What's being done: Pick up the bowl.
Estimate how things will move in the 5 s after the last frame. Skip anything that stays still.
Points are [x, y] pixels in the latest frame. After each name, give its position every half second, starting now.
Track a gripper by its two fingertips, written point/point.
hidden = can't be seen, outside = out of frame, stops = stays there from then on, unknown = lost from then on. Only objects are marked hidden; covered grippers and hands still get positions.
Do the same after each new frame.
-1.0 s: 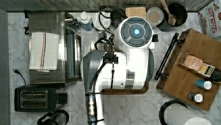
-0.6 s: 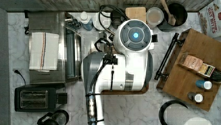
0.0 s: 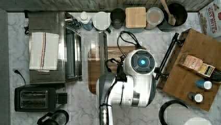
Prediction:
black bowl: hidden [131, 71] [131, 71] [131, 71] [131, 71] [131, 72] [131, 69] [128, 63] [126, 56] [117, 49] [109, 45]
gripper: [130, 71]/[127, 67] [144, 90]/[139, 76] [150, 88]/[145, 73] [148, 86]/[143, 72] [144, 87]/[140, 74] [144, 89]/[139, 76] [140, 86]/[137, 81] [139, 81]/[138, 79] [141, 71]/[139, 69] [132, 57]/[128, 56] [130, 51]/[126, 50]

